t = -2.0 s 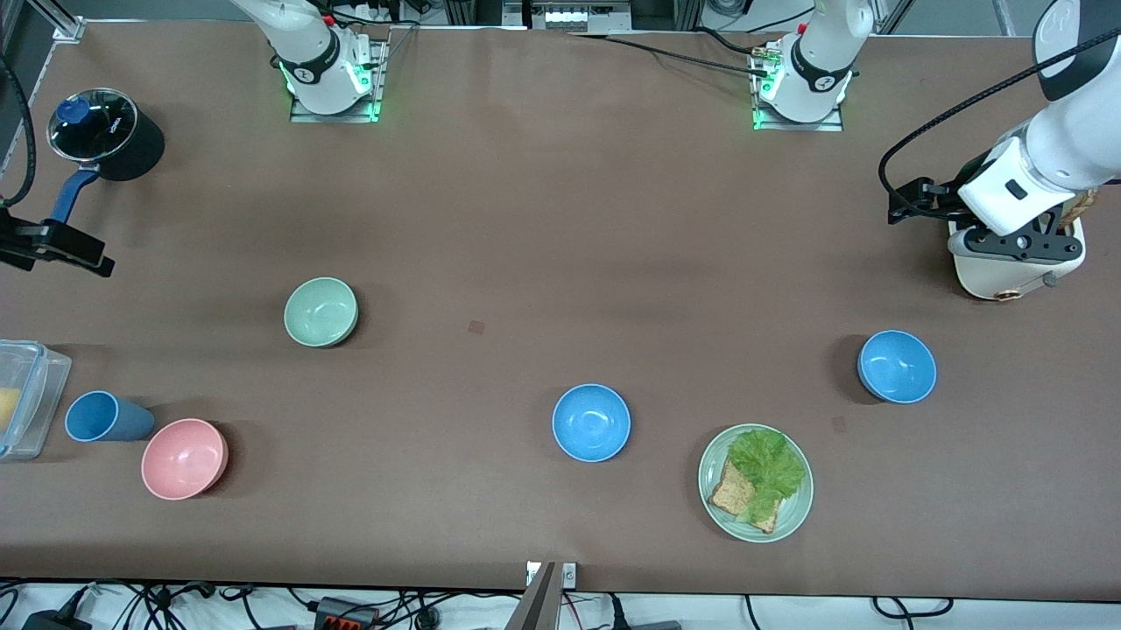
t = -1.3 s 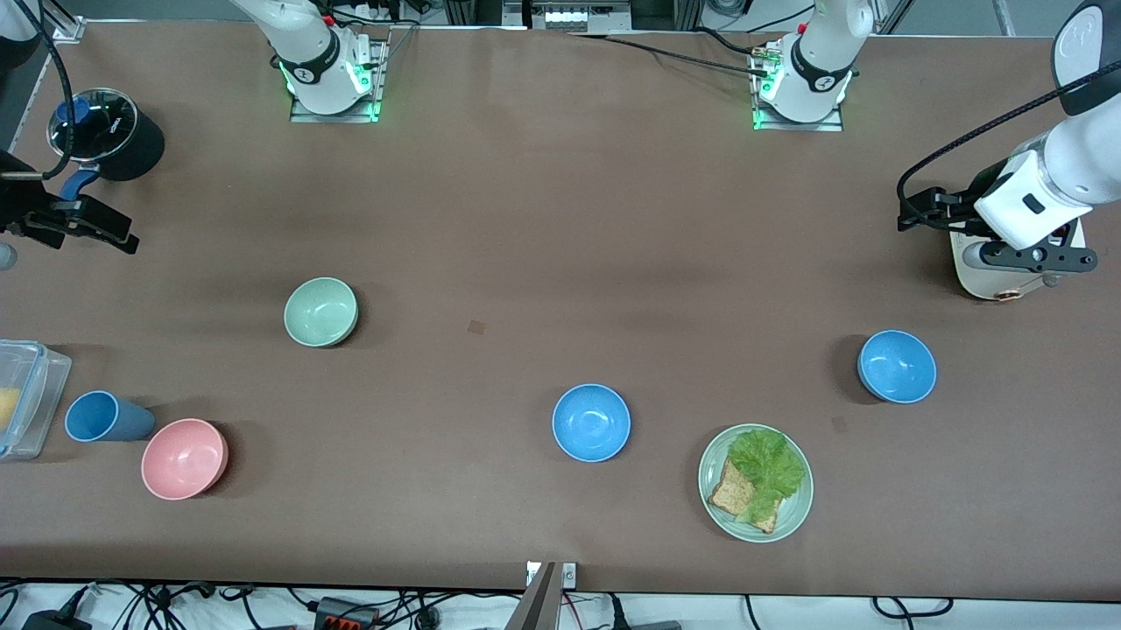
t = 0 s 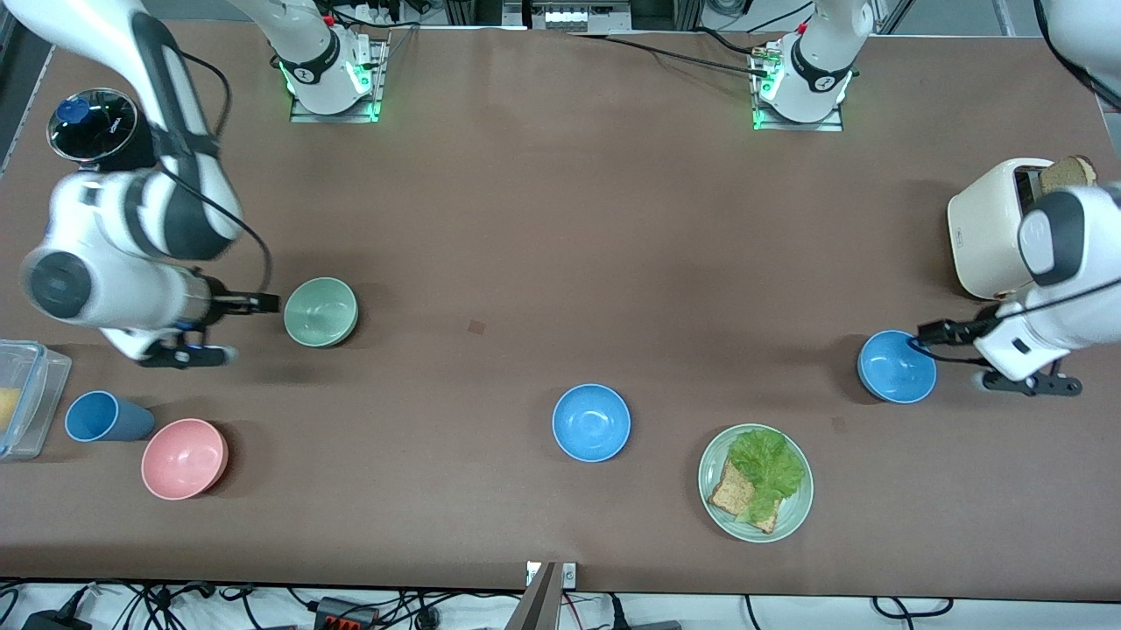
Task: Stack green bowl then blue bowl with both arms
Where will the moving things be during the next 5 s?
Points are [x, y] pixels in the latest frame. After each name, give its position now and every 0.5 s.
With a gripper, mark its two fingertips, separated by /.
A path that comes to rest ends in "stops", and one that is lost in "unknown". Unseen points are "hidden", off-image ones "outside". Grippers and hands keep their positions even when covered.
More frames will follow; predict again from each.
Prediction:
green bowl: [320, 311] [321, 314] [322, 317] [360, 319] [465, 303] [549, 276] [562, 279] stops
blue bowl: [897, 366] [897, 366] [897, 366] [897, 366] [889, 362] [874, 349] [861, 337] [836, 331] [812, 326] [751, 318] [636, 303]
robot's left gripper: [922, 341]/[977, 345] [924, 366]/[973, 371] [912, 365]/[956, 371] [913, 366]/[939, 370] [914, 366]/[920, 367] [908, 365]/[911, 365] [891, 352]/[893, 353] [870, 350]/[873, 351] [848, 340]/[851, 341] [782, 322]/[785, 322] [660, 297]/[663, 296]
robot's right gripper: [219, 307]/[272, 307] [259, 313]/[305, 312] [279, 307]/[299, 308] [301, 325]/[304, 325] [441, 308]/[443, 308] [514, 276]/[516, 275] [529, 279]/[531, 279] [526, 280]/[545, 279] [445, 288]/[500, 289] [308, 308]/[369, 319] [202, 302]/[266, 317]

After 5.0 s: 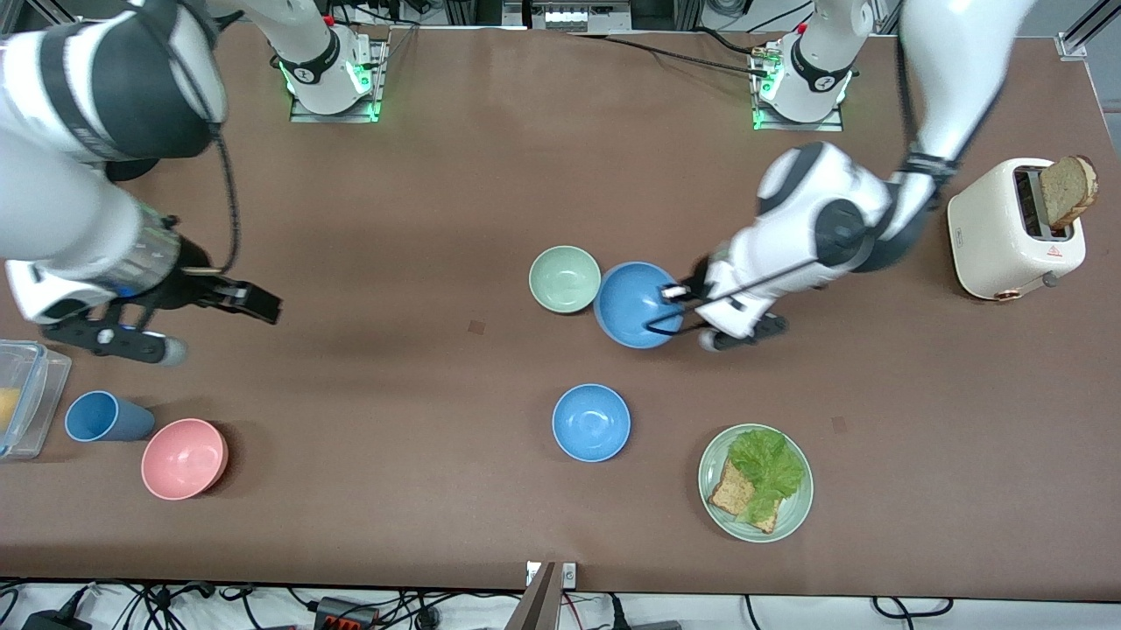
blue bowl: [639, 304] [604, 283] [569, 262] [571, 266] [565, 264] [564, 272] stops
robot's left gripper: [669, 299]/[672, 298] [606, 268]/[608, 267] [595, 256]/[597, 256] [600, 262]/[602, 262] [594, 260]/[596, 260] [585, 263]/[599, 260] [613, 289]/[643, 280] [697, 313]/[735, 309] [766, 317]/[812, 321] [832, 313]/[890, 315] [933, 287]/[996, 287]
robot's right gripper: [210, 301]/[273, 317] [80, 300]/[147, 309] [44, 281]/[116, 286] [48, 268]/[120, 271] [65, 260]/[133, 262] [79, 228]/[147, 231] [75, 227]/[144, 228] [77, 225]/[146, 225] [77, 225]/[145, 226] [73, 228]/[141, 229] [67, 228]/[137, 229]

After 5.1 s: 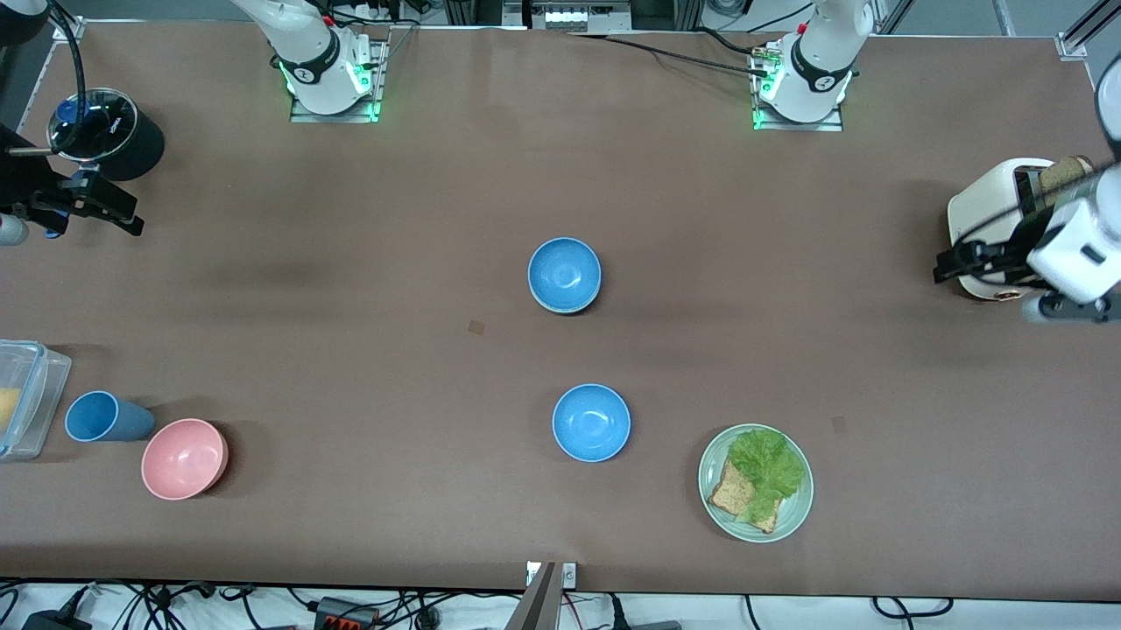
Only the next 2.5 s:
robot's left gripper: [938, 276]/[1003, 275] [952, 254]/[1019, 251] [938, 248]/[1003, 246] [933, 243]/[995, 241] stops

